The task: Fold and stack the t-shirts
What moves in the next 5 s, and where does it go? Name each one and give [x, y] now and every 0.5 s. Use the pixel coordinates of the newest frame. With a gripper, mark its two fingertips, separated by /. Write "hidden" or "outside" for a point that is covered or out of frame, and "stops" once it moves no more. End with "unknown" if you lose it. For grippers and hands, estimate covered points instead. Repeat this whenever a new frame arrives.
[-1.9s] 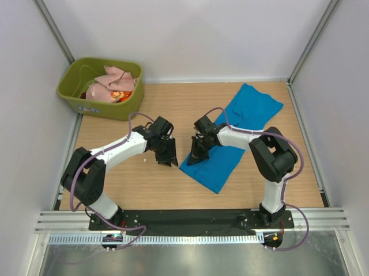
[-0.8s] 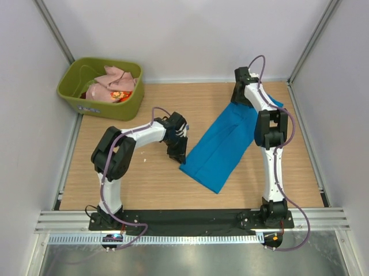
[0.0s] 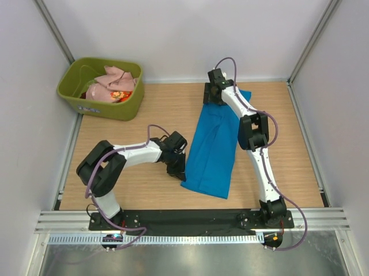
blue t-shirt: [217, 140] [217, 140] [217, 140] [217, 140] [217, 140] [217, 139] [219, 129] [220, 124] [221, 122] stops
robot's left gripper: [184, 180]/[185, 179] [176, 177]/[185, 176] [178, 180]/[185, 180] [179, 181]/[185, 182] [181, 184]/[186, 184] [183, 185]/[183, 185] [194, 153]/[194, 153] [199, 129]/[199, 129] [203, 125]/[203, 125] [205, 121]/[205, 121] [207, 113]/[207, 113]
robot's right gripper: [207, 102]/[220, 103] [223, 113]/[239, 116] [227, 183]/[238, 188] [223, 188]/[232, 193] [221, 190]/[228, 194] [226, 193]/[226, 193] [229, 168]/[229, 168] [232, 146]/[233, 146] [236, 139]/[236, 139] [237, 133]/[237, 133] [238, 132]/[238, 132]

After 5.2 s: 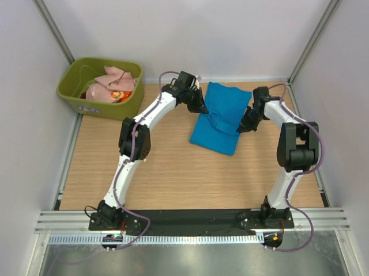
blue t-shirt: [221, 118] [221, 117] [221, 117] [221, 117] [221, 117] [221, 117] [221, 118] [218, 119] [209, 129] [204, 137] [203, 138]
robot's left gripper: [208, 112]/[208, 112] [209, 109]/[209, 109] [196, 115]/[206, 112] [185, 126]/[195, 125] [181, 139]/[191, 138] [183, 136]/[194, 136] [197, 137]/[203, 136] [195, 144]/[197, 143] [186, 165]/[189, 165] [193, 137]/[198, 136] [192, 134]/[193, 133]
robot's right gripper: [238, 131]/[238, 131] [238, 127]/[238, 127] [238, 118]/[246, 123] [215, 130]/[223, 133] [217, 124]/[224, 127] [226, 100]/[236, 103] [225, 127]/[229, 128] [229, 147]/[230, 147] [226, 162]/[228, 163] [219, 136]/[223, 139] [212, 135]/[212, 135]

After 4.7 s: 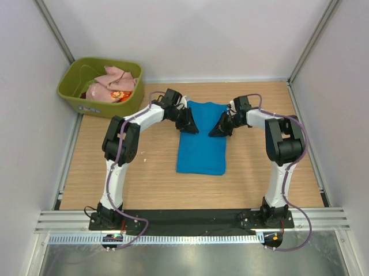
blue t-shirt: [204, 138] [202, 138] [202, 138] [202, 138] [201, 139] [199, 142] [197, 144] [195, 143] stops
robot's left gripper: [197, 133]/[199, 132] [188, 133]/[189, 132] [183, 129]/[188, 126] [188, 165]/[190, 164] [184, 164]/[186, 164] [183, 174]/[184, 173] [184, 160]/[186, 160] [175, 147]/[177, 146] [160, 148]/[172, 145] [159, 162]/[170, 159] [163, 167]/[173, 163]
robot's right gripper: [210, 135]/[210, 135] [219, 133]/[219, 133] [218, 129]/[220, 130] [203, 169]/[203, 169] [201, 162]/[201, 162] [217, 180]/[217, 180] [217, 161]/[217, 161] [220, 150]/[220, 150] [220, 155]/[227, 157] [216, 163]/[224, 167] [208, 169]/[215, 172]

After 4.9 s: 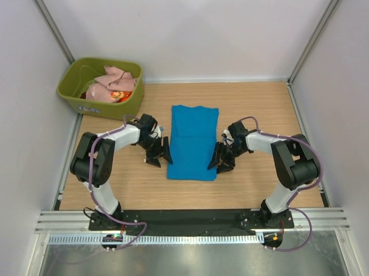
blue t-shirt: [193, 143] [193, 143] [193, 143] [193, 143] [194, 145] [196, 142] [198, 134] [198, 132] [197, 129] stops
robot's left gripper: [162, 166]/[172, 163] [166, 169]/[174, 165] [171, 175]/[177, 172] [174, 174]/[175, 174] [174, 174]/[174, 174] [175, 163]/[175, 163] [179, 134]/[179, 134] [181, 127]/[181, 127] [180, 123]/[181, 123] [167, 117]/[177, 112] [163, 141]/[172, 138]
robot's right gripper: [209, 169]/[216, 172] [209, 168]/[216, 172] [210, 169]/[217, 172] [208, 170]/[212, 172] [211, 171]/[211, 172] [216, 165]/[216, 165] [216, 139]/[216, 139] [215, 130]/[215, 130] [213, 126]/[214, 127] [215, 108]/[223, 112] [195, 136]/[205, 137]

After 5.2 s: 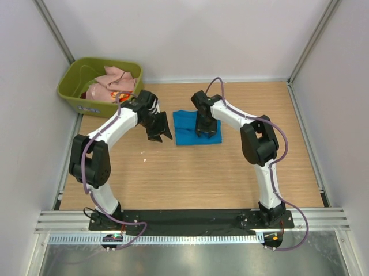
blue t-shirt: [197, 128] [197, 126] [198, 125] [198, 125] [198, 124] [200, 120] [199, 118] [198, 118] [198, 118] [200, 117] [240, 103]
robot's left gripper: [164, 141]/[172, 138] [165, 141]/[173, 138] [169, 136]/[178, 132] [188, 117]/[189, 116] [188, 110]/[189, 109] [187, 109]/[188, 108] [186, 107]/[188, 106] [179, 103]/[185, 97] [173, 104]/[180, 98] [169, 119]/[175, 115] [166, 132]/[173, 128]
robot's right gripper: [199, 135]/[208, 136] [198, 116]/[207, 117] [197, 100]/[208, 101] [211, 109]/[211, 109] [209, 110]/[209, 110] [213, 102]/[214, 103] [227, 96]/[229, 98] [220, 97]/[228, 104] [207, 102]/[215, 106] [214, 106]/[214, 106] [252, 95]/[253, 95]

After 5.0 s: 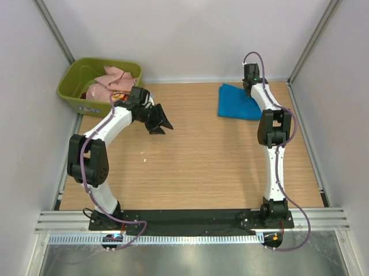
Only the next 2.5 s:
blue t-shirt: [241, 103] [259, 94] [264, 93] [269, 92] stops
robot's left gripper: [166, 133]/[173, 128] [169, 136]/[175, 132] [169, 137]/[175, 134] [170, 139]/[177, 135] [172, 137]/[179, 133] [167, 150]/[176, 145]
robot's right gripper: [255, 93]/[255, 93] [273, 81]/[273, 80] [279, 83]/[279, 83] [277, 82]/[289, 77] [273, 74]/[289, 70] [212, 108]/[229, 110]

